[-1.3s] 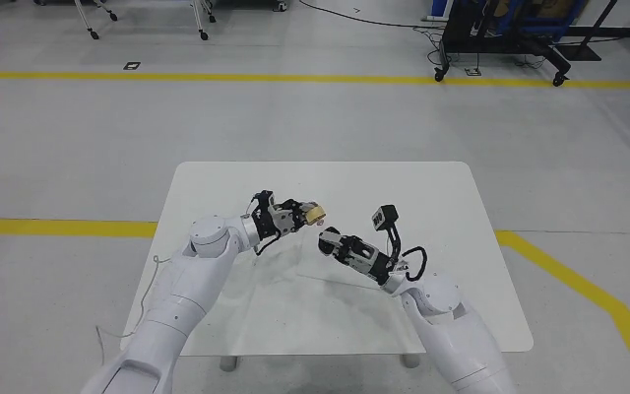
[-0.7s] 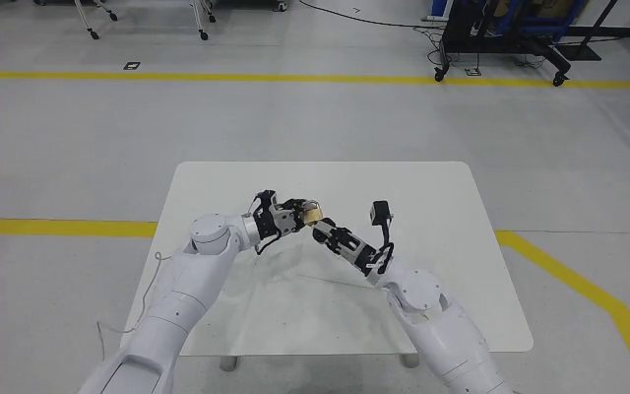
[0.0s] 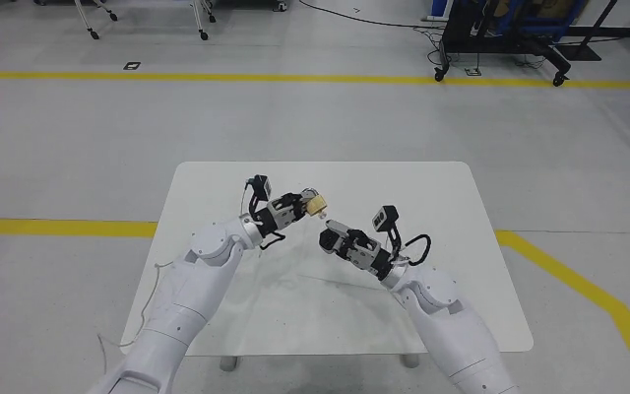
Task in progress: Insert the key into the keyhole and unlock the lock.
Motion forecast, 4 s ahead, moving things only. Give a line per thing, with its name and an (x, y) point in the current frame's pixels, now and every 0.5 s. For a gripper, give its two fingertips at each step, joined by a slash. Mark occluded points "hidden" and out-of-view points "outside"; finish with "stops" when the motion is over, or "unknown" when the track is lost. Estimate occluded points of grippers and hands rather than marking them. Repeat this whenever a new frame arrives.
brass padlock: (314, 202) (316, 206) (318, 211) (320, 212) (322, 215) (325, 227) (331, 234) (337, 241) (335, 241)
small silver key: (322, 214) (323, 220) (324, 225) (326, 228) (327, 232) (327, 243) (332, 248) (338, 253) (338, 253)
robot's left gripper: (318, 192)/(318, 192) (320, 197)/(320, 196) (324, 202)/(324, 201) (329, 206)/(329, 206) (325, 202)/(325, 201) (333, 222)/(333, 222) (335, 231)/(335, 231) (329, 240)/(346, 235) (310, 201)/(336, 204)
robot's right gripper: (329, 219)/(322, 234) (327, 220)/(318, 235) (326, 222)/(322, 228) (332, 224)/(332, 224) (339, 216)/(325, 235) (417, 202)/(386, 228) stops

